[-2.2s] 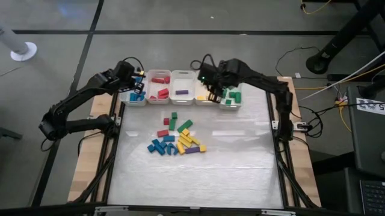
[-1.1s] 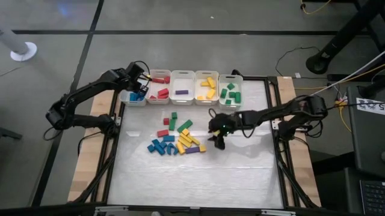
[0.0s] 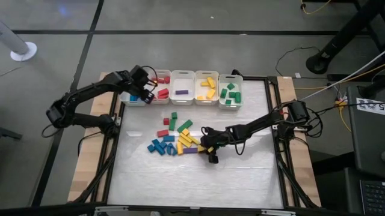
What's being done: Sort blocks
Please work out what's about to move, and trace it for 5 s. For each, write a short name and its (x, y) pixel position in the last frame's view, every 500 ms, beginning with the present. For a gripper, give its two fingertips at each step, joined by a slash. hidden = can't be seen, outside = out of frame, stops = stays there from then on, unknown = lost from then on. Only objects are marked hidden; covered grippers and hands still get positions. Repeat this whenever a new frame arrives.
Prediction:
yellow cube: (201, 148) (203, 139) hidden hidden (200, 92) stops
red rectangular block: (163, 133) (163, 133) (163, 133) (163, 133) (163, 133) (163, 133) (163, 133) (162, 130) hidden (160, 86) (160, 86)
robot's left gripper: (143, 93)/(148, 96) (153, 105)/(156, 108) (160, 117)/(162, 121) (162, 124)/(163, 129) (162, 128)/(162, 133) (161, 130)/(162, 135) (160, 133)/(160, 138) (160, 126)/(160, 130) (156, 95)/(158, 99) (152, 79)/(157, 84) (152, 79)/(157, 85)
robot's right gripper: (199, 152)/(199, 147) (199, 136)/(198, 131) (204, 100)/(204, 95) (208, 93)/(208, 87) (205, 94)/(207, 84) (205, 94)/(207, 84) (204, 96)/(207, 86) (195, 123)/(194, 113) (184, 139)/(185, 128) (183, 138)/(187, 128) (184, 136)/(188, 126)

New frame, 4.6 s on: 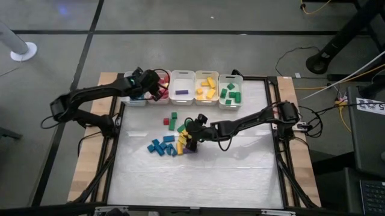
robot's left gripper: (151, 79)/(156, 84) (152, 79)/(157, 85) (152, 80)/(157, 85) (152, 80)/(157, 85) (152, 88)/(156, 94) (151, 117)/(155, 122) (146, 135)/(150, 141) (149, 144)/(152, 149) (148, 145)/(151, 151) (150, 147)/(153, 152) (150, 145)/(152, 148)
robot's right gripper: (183, 136)/(188, 126) (184, 135)/(188, 126) (184, 133)/(189, 126) (185, 131)/(187, 127) (184, 115)/(186, 110) (199, 87)/(202, 82) (204, 84)/(207, 78) (202, 87)/(206, 81) (202, 87)/(205, 81) (202, 87)/(205, 81) (188, 115)/(189, 108)

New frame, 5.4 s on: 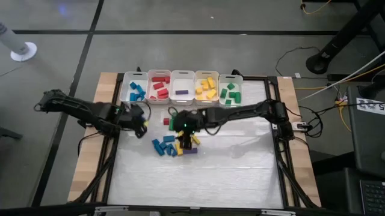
robot's left gripper: (142, 120)/(145, 123) (129, 90)/(134, 92) (127, 82)/(132, 83) (129, 83)/(136, 86) (136, 90)/(143, 93) (148, 108)/(153, 111) (158, 118)/(160, 122) (160, 120)/(162, 125) (160, 123)/(161, 127) stops
robot's right gripper: (175, 138)/(176, 130) (172, 152)/(174, 144) (171, 151)/(174, 144) (171, 151)/(173, 143) (172, 148)/(173, 145) (170, 144)/(170, 142) (166, 127)/(167, 126) (163, 123)/(163, 122) (161, 123)/(162, 122) (161, 126)/(161, 124) (161, 127)/(161, 125)

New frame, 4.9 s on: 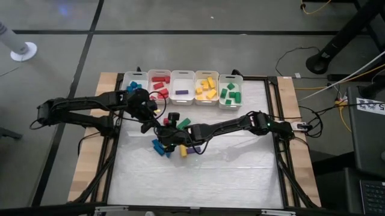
blue arch block: hidden hidden hidden hidden (162, 124) (156, 123) (155, 124) (155, 123) (152, 100) hidden hidden
robot's left gripper: (160, 126)/(160, 126) (160, 122)/(160, 127) (157, 118)/(159, 124) (158, 117)/(160, 124) (157, 119)/(156, 126) (155, 122)/(154, 129) (155, 123)/(154, 127) (154, 123)/(154, 127) (152, 105)/(154, 109) (135, 83)/(140, 85) (135, 87)/(140, 89)
robot's right gripper: (161, 127)/(161, 125) (161, 126)/(162, 124) (163, 123)/(163, 122) (166, 119)/(166, 118) (161, 123)/(161, 122) (156, 122)/(156, 120) (156, 122)/(156, 121) (155, 125)/(155, 121) (168, 112)/(169, 105) (194, 107)/(195, 100) (188, 123)/(187, 117)

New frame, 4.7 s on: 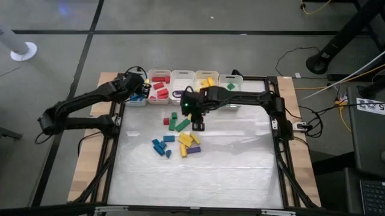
long green block: (183, 125) (183, 125) (183, 125) (183, 125) (183, 124) (184, 124) (184, 125) (185, 125) (184, 123) (188, 112) hidden
robot's left gripper: (134, 84)/(139, 85) (135, 88)/(142, 91) (138, 90)/(144, 93) (142, 94)/(148, 97) (147, 94)/(153, 98) (150, 92)/(156, 96) (150, 92)/(156, 96) (150, 92)/(156, 96) (151, 92)/(157, 96) (155, 92)/(160, 97) (159, 94)/(164, 99)
robot's right gripper: (192, 119)/(192, 113) (188, 124)/(187, 119) (187, 124)/(185, 119) (187, 123)/(185, 118) (189, 124)/(187, 119) (191, 125)/(189, 119) (189, 123)/(187, 117) (190, 124)/(187, 119) (191, 124)/(189, 120) (197, 115)/(196, 110) (212, 95)/(210, 90)

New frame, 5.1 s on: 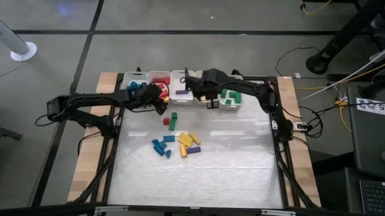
green cube: (174, 115) (174, 115) (174, 115) (174, 115) hidden hidden hidden (178, 121) (179, 121) stops
robot's left gripper: (159, 95)/(164, 100) (162, 100)/(167, 106) (163, 101)/(167, 107) (166, 114)/(170, 119) (173, 115)/(176, 121) (174, 112)/(177, 118) (176, 119)/(178, 125) (177, 116)/(179, 123) (178, 117)/(181, 124) (179, 119)/(181, 126) (179, 121)/(181, 126)
robot's right gripper: (212, 93)/(211, 87) (221, 84)/(223, 80) (236, 96)/(239, 91) (236, 99)/(240, 92) (235, 98)/(239, 92) (235, 98)/(239, 92) (235, 98)/(239, 92) (235, 98)/(239, 92) (229, 90)/(233, 83) (224, 86)/(229, 80) (210, 95)/(212, 87)

